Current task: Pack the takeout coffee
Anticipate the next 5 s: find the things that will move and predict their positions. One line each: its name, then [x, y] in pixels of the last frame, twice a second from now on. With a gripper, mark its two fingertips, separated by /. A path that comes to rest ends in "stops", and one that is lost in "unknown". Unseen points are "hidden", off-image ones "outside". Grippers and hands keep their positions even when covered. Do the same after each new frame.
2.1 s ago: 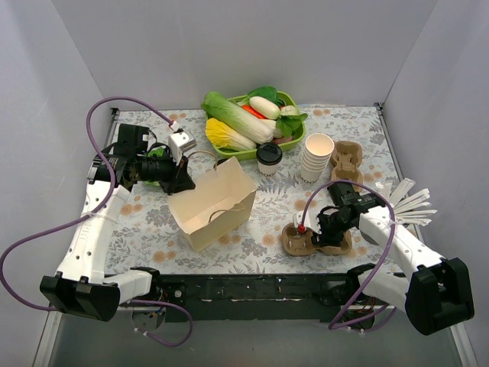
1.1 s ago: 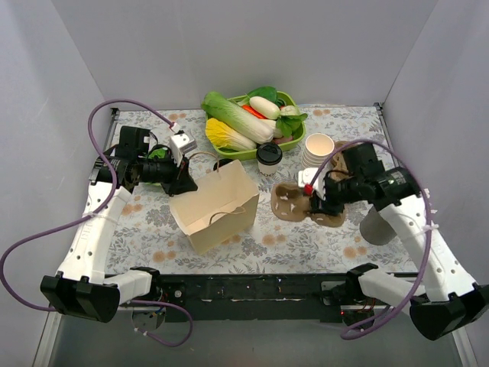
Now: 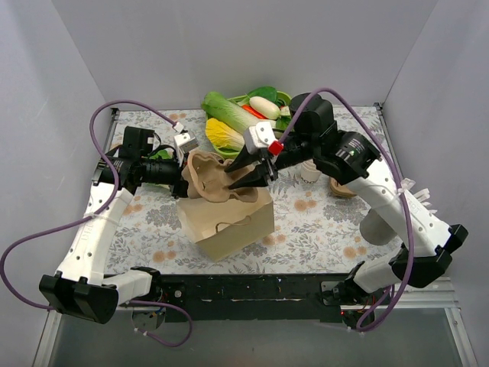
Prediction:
brown paper bag: [227, 220] [228, 227] [228, 227] [228, 226] [230, 225] [239, 225] [251, 225] [259, 224] [262, 226] [266, 229] [267, 229]
cardboard cup carrier: [220, 179] [222, 191] [224, 193] [220, 196] [224, 205] [237, 217] [249, 220] [257, 218] [260, 221] [262, 228] hidden
robot's left gripper: [209, 191]/[209, 192] [212, 185]/[217, 196] [216, 144]/[224, 159] [202, 103]/[219, 120] [195, 110]/[215, 125] [195, 115]/[215, 129] [197, 116]/[216, 130] [199, 117]/[218, 129] [200, 121]/[218, 133] [201, 123]/[219, 135] [202, 125]/[220, 136]
robot's right gripper: [227, 184]/[224, 172] [228, 197]/[224, 185] [231, 198]/[227, 186] [224, 200]/[221, 189] [231, 201]/[226, 191] [241, 211]/[236, 201] [260, 220]/[255, 210] [265, 220]/[262, 210] [264, 223]/[261, 214] [267, 232]/[264, 223] [268, 233]/[264, 224]

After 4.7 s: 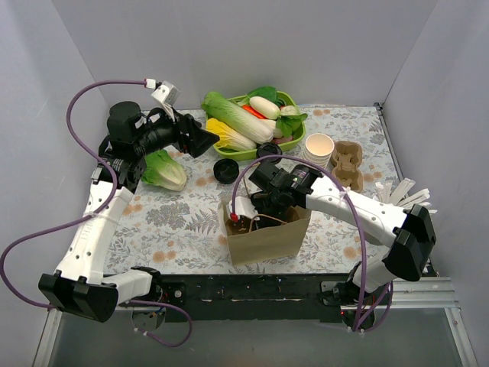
brown paper bag: [266, 229] [268, 229] [270, 228] [268, 224] [264, 220] [259, 217] [258, 218] [254, 216] [239, 220] [228, 239] [230, 246]
cardboard cup carrier: [262, 230] hidden hidden hidden [259, 227] [255, 226] [255, 226] [251, 224] [238, 226] hidden hidden
robot's left gripper: [201, 124]/[219, 136] [202, 125]/[220, 137] [202, 127]/[220, 138] [202, 128]/[220, 139] [209, 144]/[222, 161] [221, 159]/[227, 177] [234, 169]/[239, 186] [240, 175]/[240, 177] [214, 206]/[214, 208] [207, 240]/[207, 242] [210, 245]/[210, 247]
robot's right gripper: [266, 231]/[263, 222] [270, 236]/[267, 227] [273, 240]/[269, 231] [275, 242]/[270, 226] [269, 238]/[262, 212] [264, 237]/[257, 213] [260, 231]/[253, 206] [262, 192]/[265, 162] [276, 157]/[287, 137] [275, 165]/[285, 147] [275, 180]/[283, 162]

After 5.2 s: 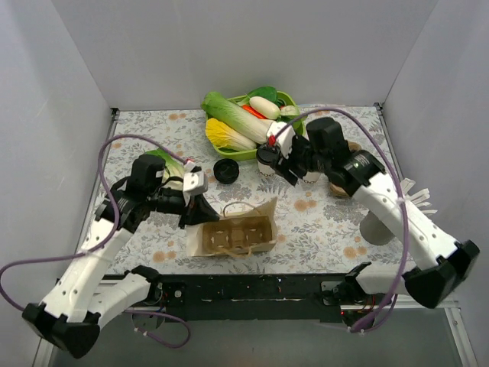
brown paper bag: [233, 232] [232, 222] stops
robot's left gripper: [219, 218]/[219, 219] [205, 197]/[206, 199] [192, 188]/[202, 201] [193, 181]/[203, 194] stops
robot's right gripper: [275, 171]/[284, 152] [258, 149]/[269, 133] [265, 148]/[275, 135] [274, 144]/[280, 136] [273, 149]/[279, 142] [274, 150]/[277, 145] [276, 148]/[276, 148] [274, 150]/[277, 146] [273, 147]/[275, 143] [266, 153]/[282, 138] [264, 154]/[282, 140]

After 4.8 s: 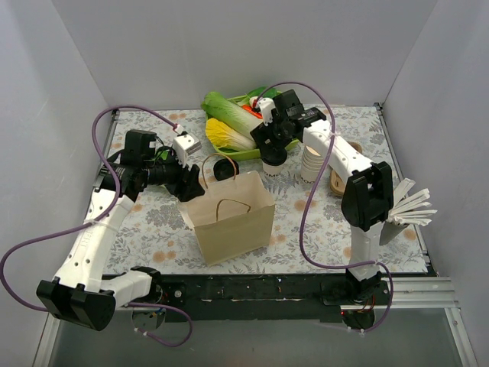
white coffee cup with black lid: [274, 160] [274, 160] [274, 160] [274, 160] [273, 159] [273, 159] [275, 157] [285, 157] [300, 198] [307, 217] [310, 220]
robot's left gripper: [193, 179]/[205, 191] [193, 178]/[204, 191] [193, 178]/[204, 191] [193, 178]/[204, 191] [193, 178]/[204, 191] [193, 178]/[204, 191] [203, 155]/[214, 169] [203, 154]/[214, 167] [204, 159]/[215, 172] [203, 163]/[214, 176] [203, 168]/[214, 180]
robot's right gripper: [263, 154]/[280, 140] [266, 155]/[283, 142] [265, 156]/[283, 143] [265, 157]/[282, 144] [265, 158]/[282, 146] [266, 158]/[281, 146] [269, 159]/[283, 146] [281, 146]/[292, 128] [302, 205]/[303, 185] [310, 224]/[307, 202] [314, 226]/[309, 204]

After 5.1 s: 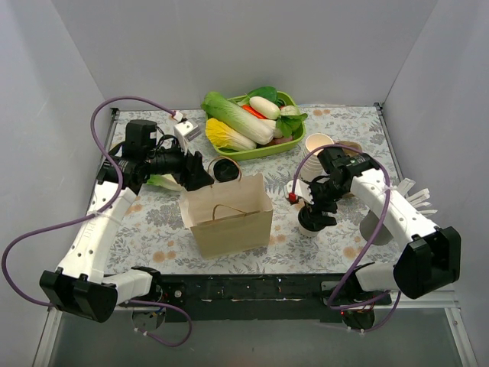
white coffee cup with black lid: [311, 220] [313, 220] [316, 220] [316, 220] [317, 221] [321, 211] [301, 160] [279, 158] [248, 195] hidden hidden
robot's left gripper: [203, 168]/[214, 180] [203, 170]/[214, 182] [203, 171]/[214, 183] [203, 171]/[214, 183] [203, 172]/[214, 184] [204, 172]/[215, 184] [207, 165]/[217, 178] [211, 180]/[216, 188] [219, 186]/[219, 187] [217, 179]/[219, 186] [208, 149]/[217, 168]
robot's right gripper: [315, 227]/[310, 205] [318, 227]/[311, 206] [322, 227]/[314, 206] [323, 228]/[315, 207] [324, 230]/[315, 209] [330, 225]/[321, 204] [311, 167]/[311, 139] [302, 172]/[305, 138] [262, 205]/[253, 173] [247, 214]/[237, 184] [267, 231]/[255, 204]

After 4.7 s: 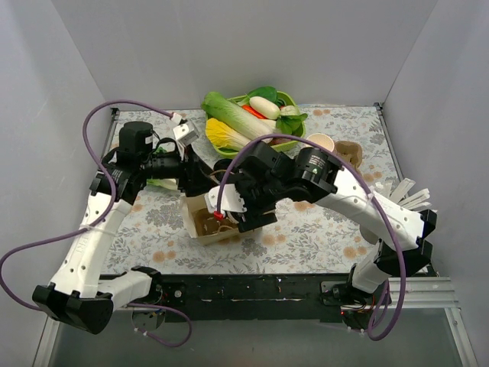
brown paper bag: [225, 213] [232, 221] [239, 229] [241, 231] [241, 231] [241, 232] [241, 231] [241, 229] [239, 223] [236, 217] [234, 206]
cardboard cup carrier: [226, 219] [231, 224] [236, 229] [237, 230] [237, 230] [238, 230] [238, 230] [238, 228] [236, 225] [234, 221] [232, 215]
robot's left gripper: [214, 173]/[220, 185] [200, 153]/[213, 167] [205, 177]/[218, 185] [212, 185]/[222, 193] [217, 188]/[226, 195] [220, 190]/[228, 196] [220, 190]/[229, 196] [219, 189]/[228, 195] [215, 184]/[224, 190] [214, 176]/[224, 182] [193, 153]/[207, 157]
robot's right gripper: [251, 219]/[241, 191] [281, 232]/[269, 206] [271, 233]/[255, 211] [266, 229]/[250, 209] [265, 230]/[248, 210] [266, 226]/[249, 208] [266, 224]/[247, 207] [262, 223]/[244, 206] [260, 221]/[242, 206] [256, 213]/[237, 198] [254, 207]/[236, 192]

